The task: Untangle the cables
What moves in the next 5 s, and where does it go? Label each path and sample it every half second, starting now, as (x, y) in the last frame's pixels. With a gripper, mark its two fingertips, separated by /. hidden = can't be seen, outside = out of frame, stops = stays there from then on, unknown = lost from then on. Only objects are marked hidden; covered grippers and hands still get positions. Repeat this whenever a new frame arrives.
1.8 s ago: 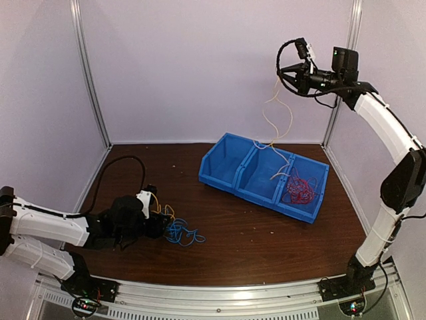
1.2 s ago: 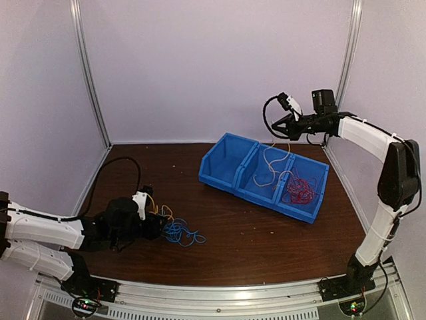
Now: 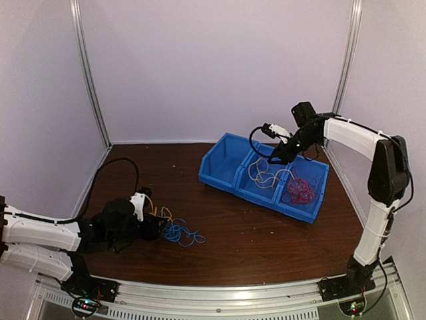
short yellow cable: (159, 211) (152, 206) (143, 206) (139, 203) (132, 197) (151, 193) (176, 191) (191, 193) (192, 192) (196, 163) (237, 131)
robot's left gripper: (153, 217)/(166, 220) (146, 208)/(160, 212) (145, 210)/(159, 214) (142, 209)/(156, 212) (131, 206)/(149, 205) (151, 201)/(158, 203) (179, 199)/(184, 202) (192, 201)/(198, 205) (193, 201)/(199, 205) (187, 206)/(196, 211) (175, 210)/(184, 215)
robot's right gripper: (269, 162)/(273, 156) (275, 163)/(279, 155) (278, 174)/(279, 170) (272, 168)/(272, 168) (264, 172)/(269, 167) (260, 157)/(265, 148) (215, 180)/(215, 169) (188, 188)/(188, 179) (182, 186)/(183, 186) (197, 139)/(197, 138) (242, 113)/(243, 113)

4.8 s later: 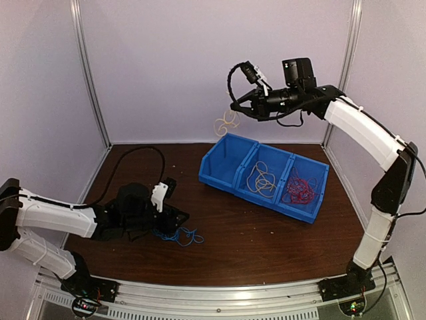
short yellow cable: (227, 122) (258, 149) (260, 174) (260, 183) (260, 183) hidden (260, 183) stops
blue cable: (180, 234) (180, 234) (180, 234) (180, 234) (180, 234) (181, 236) (181, 235) (180, 227) (179, 217) (205, 177) (212, 152)
blue cable: (167, 229) (167, 229) (167, 229) (167, 229) (168, 229) (170, 233) (170, 232) (174, 231) (175, 230) (185, 229) (189, 229)
blue cable: (164, 230) (164, 230) (164, 230) (164, 230) (165, 231) (167, 234) (167, 233) (170, 232) (172, 232) (184, 232) (186, 232)
robot's left gripper: (179, 211)/(188, 216) (170, 209)/(180, 214) (168, 212)/(179, 217) (160, 212)/(174, 216) (157, 216)/(172, 217) (161, 223)/(175, 224) (161, 221)/(174, 222) (154, 203)/(164, 211) (184, 209)/(188, 212) (192, 219)/(193, 221) (189, 211)/(194, 213)
robot's right gripper: (231, 108)/(231, 107) (259, 132)/(260, 132) (263, 153)/(266, 150) (257, 164)/(263, 159) (225, 201)/(227, 192) (189, 232)/(190, 220) (189, 228)/(189, 228) (184, 210)/(185, 210) (185, 206)/(185, 206) (206, 127)/(206, 126) (221, 116)/(221, 115)

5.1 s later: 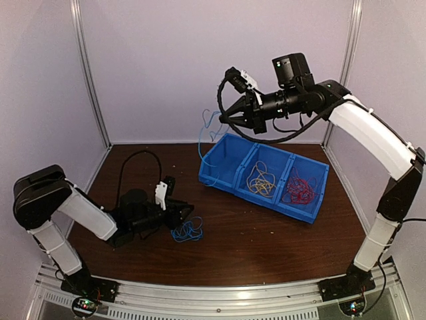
blue cable: (210, 147) (226, 152) (223, 155) (225, 157) (229, 152) (231, 146) (230, 153) (229, 162) stops
robot's left gripper: (187, 204)/(194, 208) (174, 189)/(183, 193) (165, 194)/(175, 197) (162, 196)/(172, 200) (161, 197)/(171, 200) (160, 198)/(170, 201) (157, 196)/(167, 199) (159, 211)/(170, 214) (153, 218)/(164, 221) (153, 221)/(163, 223) (161, 221)/(172, 223)
robot's right gripper: (221, 120)/(221, 119) (230, 121)/(230, 121) (233, 126)/(233, 126) (242, 126)/(242, 126) (246, 118)/(246, 118) (245, 108)/(245, 108) (237, 132)/(243, 127) (211, 195)/(213, 187) (202, 219)/(204, 211) (198, 217)/(199, 215) (200, 218)/(200, 218)

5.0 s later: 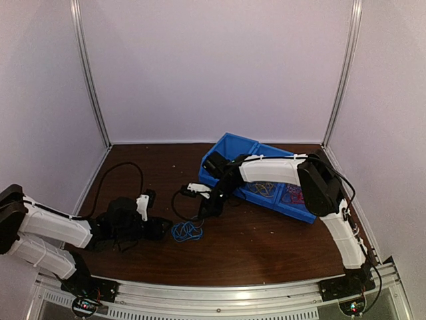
blue cable: (189, 229) (194, 196) (197, 201) (191, 205) (191, 197) (205, 169) (215, 147) (201, 171) (209, 175) (206, 189) (210, 184)
blue cable: (186, 232) (197, 203) (202, 213) (192, 221) (196, 217) (209, 191) (217, 172) (197, 205) (220, 201) (207, 226) (209, 220)
robot's left gripper: (161, 221)/(172, 223) (173, 228)/(181, 229) (164, 210)/(171, 212) (175, 203)/(183, 209) (200, 201)/(200, 201) (196, 189)/(196, 189) (204, 211)/(207, 214) (188, 194)/(197, 200) (189, 223)/(192, 225) (199, 211)/(207, 216) (210, 211)/(213, 213)
robot's right gripper: (200, 218)/(200, 218) (193, 180)/(193, 180) (196, 176)/(196, 176) (192, 178)/(192, 177) (190, 167)/(191, 167) (206, 124)/(206, 123) (217, 103)/(217, 102) (208, 109)/(208, 109) (204, 129)/(204, 129) (207, 126)/(207, 126) (208, 126)/(208, 126)

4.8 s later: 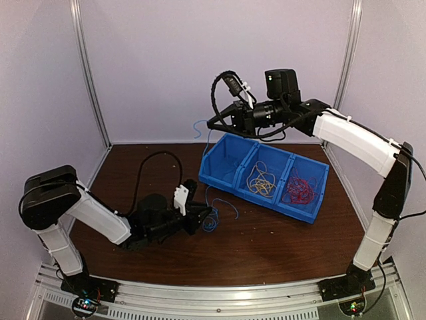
blue cable: (210, 185) (209, 182) (210, 181) (211, 176) (214, 137) (216, 131) (221, 130) (226, 130) (222, 128) (225, 140) (229, 152)
blue cable: (210, 221) (208, 218) (208, 219) (211, 225) (212, 231) (211, 234) stops
robot's left gripper: (207, 206)/(211, 209) (210, 214)/(214, 217) (199, 207)/(206, 212) (216, 201)/(221, 204) (208, 224)/(209, 225) (205, 223)/(205, 223) (193, 215)/(202, 220) (181, 213)/(191, 217) (172, 215)/(182, 220) stops
robot's right gripper: (208, 126)/(208, 125) (209, 123)/(209, 123) (210, 122)/(210, 122) (211, 117)/(211, 117) (240, 64)/(240, 64) (240, 74)/(240, 74) (238, 81)/(238, 81) (232, 91)/(233, 91) (236, 76)/(236, 76) (245, 97)/(245, 97) (245, 118)/(245, 118)

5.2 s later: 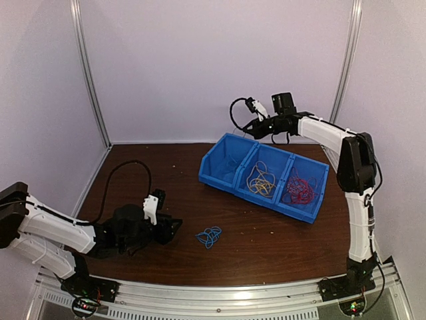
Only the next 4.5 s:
blue cable: (210, 237) (210, 237) (210, 237) (210, 237) (209, 237) (207, 237) (205, 236) (202, 232) (198, 228) (199, 225)
robot's left gripper: (171, 217)/(182, 221) (172, 218)/(182, 223) (172, 219)/(182, 223) (171, 219)/(182, 223) (169, 220)/(179, 224) (169, 221)/(179, 225) (169, 223)/(180, 227) (170, 222)/(180, 226) (172, 221)/(182, 225) (182, 220)/(192, 223)
robot's right gripper: (244, 130)/(244, 130) (238, 151)/(243, 148) (240, 151)/(246, 144) (224, 218)/(226, 210) (223, 232)/(224, 225) (217, 232)/(219, 225) (213, 227)/(215, 220) (207, 225)/(208, 222) (206, 224)/(206, 223) (204, 210)/(204, 210)

